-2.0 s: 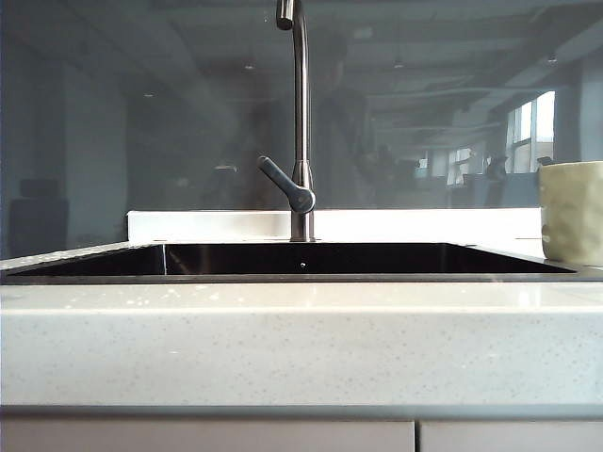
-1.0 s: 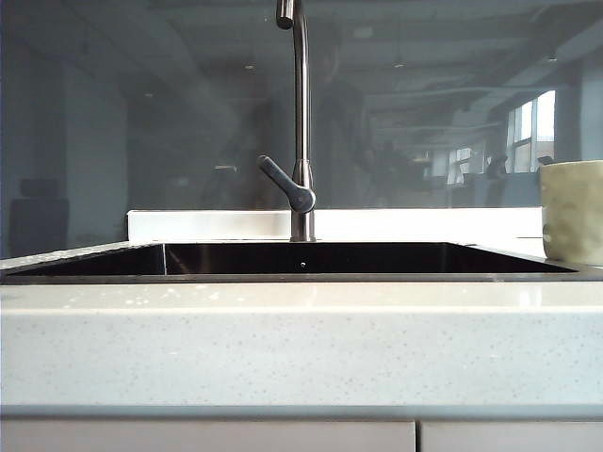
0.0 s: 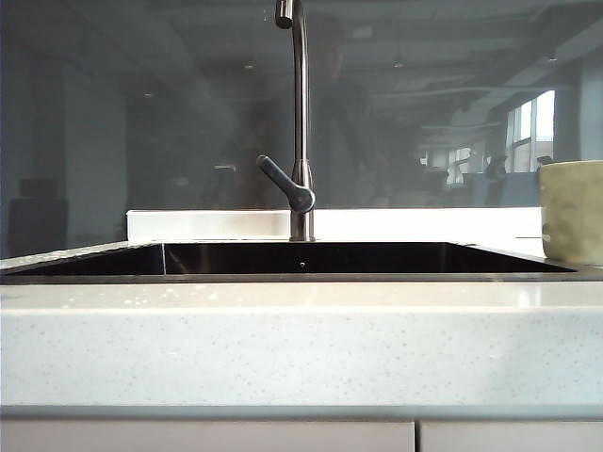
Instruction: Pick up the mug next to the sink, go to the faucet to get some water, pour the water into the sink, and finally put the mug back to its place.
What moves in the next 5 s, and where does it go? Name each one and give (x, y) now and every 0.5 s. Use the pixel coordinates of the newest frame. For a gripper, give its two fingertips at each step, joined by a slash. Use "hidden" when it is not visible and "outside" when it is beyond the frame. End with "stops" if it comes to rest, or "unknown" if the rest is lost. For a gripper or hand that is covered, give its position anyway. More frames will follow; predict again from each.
pale yellow mug: (583, 213) (583, 213) (586, 212) (552, 168) (465, 99) (322, 91) (299, 66) (299, 52) (295, 42) (292, 40) (292, 38)
robot's left gripper: outside outside outside outside outside outside (32, 73)/(35, 71) (148, 121)/(150, 120) (209, 164)/(227, 149) (247, 166)/(265, 153) (267, 154)/(281, 140)
robot's right gripper: outside outside outside outside (485, 107)/(488, 109) (360, 83)/(364, 84) (348, 71)/(352, 72) (348, 58)/(352, 59) (342, 49)/(346, 50) stops

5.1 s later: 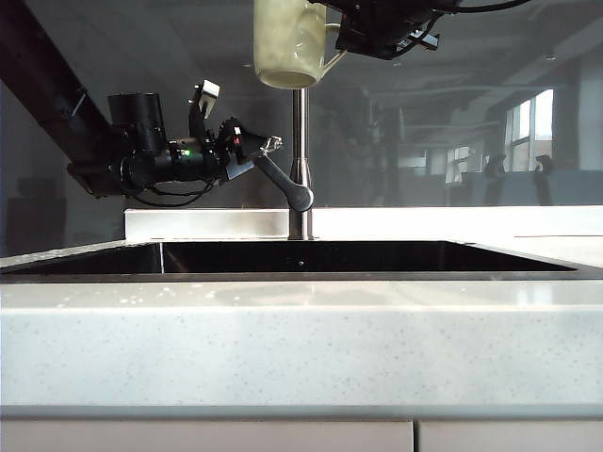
pale yellow mug: (292, 38) (292, 39) (292, 40) (293, 43) (293, 45) (293, 47) (296, 51) (307, 61) (345, 89) (364, 100) (382, 105)
robot's left gripper: (268, 154)/(281, 140) (273, 157)/(281, 143) (270, 155)/(280, 144) (260, 167)/(273, 159) (257, 167)/(271, 159) (253, 165)/(270, 160) (243, 162)/(264, 158) (255, 138)/(261, 128) (242, 141)/(247, 130) stops
robot's right gripper: (340, 45)/(344, 47) (340, 45)/(344, 47) (340, 45)/(344, 47) (341, 47)/(345, 48) (341, 48)/(344, 49) (340, 49)/(344, 51) (341, 49)/(344, 51) (353, 59)/(357, 60) (374, 51)/(378, 49) (378, 54)/(381, 50) (373, 53)/(375, 49)

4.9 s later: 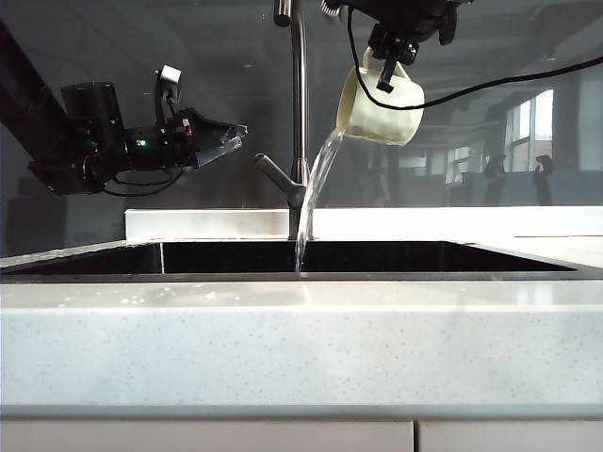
pale yellow mug: (381, 105) (392, 100) (396, 84) (388, 78) (434, 77) (526, 129) (560, 171) (558, 195) (562, 203) (563, 203) (565, 210)
robot's right gripper: (375, 53)/(377, 49) (370, 50)/(370, 45) (368, 38)/(367, 33) (382, 22)/(384, 18) (474, 46)/(479, 44) (582, 105)/(588, 105) outside outside outside outside outside

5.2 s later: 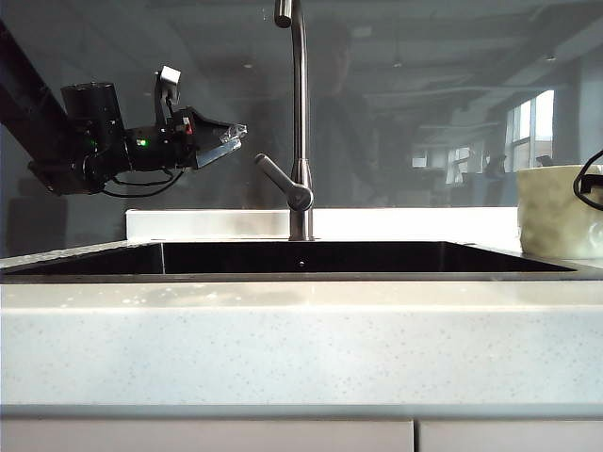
robot's left gripper: (240, 141)/(246, 130) (240, 142)/(245, 130) (240, 140)/(243, 130) (195, 60)/(195, 58) outside outside outside outside outside outside outside
robot's right gripper: outside outside outside outside (596, 63)/(596, 63) (561, 55)/(561, 55) (547, 79)/(547, 79) (546, 100)/(546, 100) stops

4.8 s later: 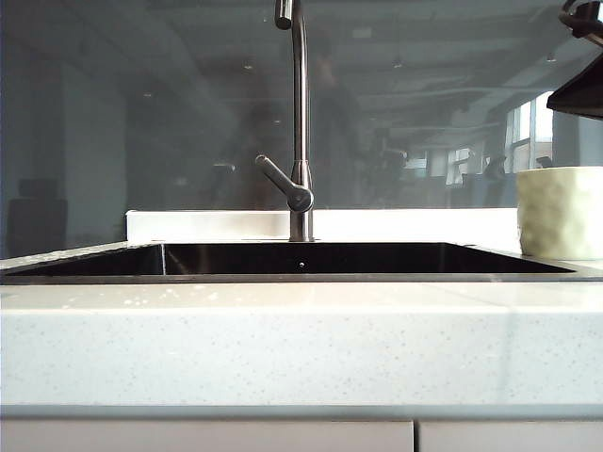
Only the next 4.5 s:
robot's right gripper: (546, 103)/(546, 103) (546, 103)/(546, 103) (546, 103)/(546, 103) (546, 104)/(546, 104) outside outside outside outside outside outside

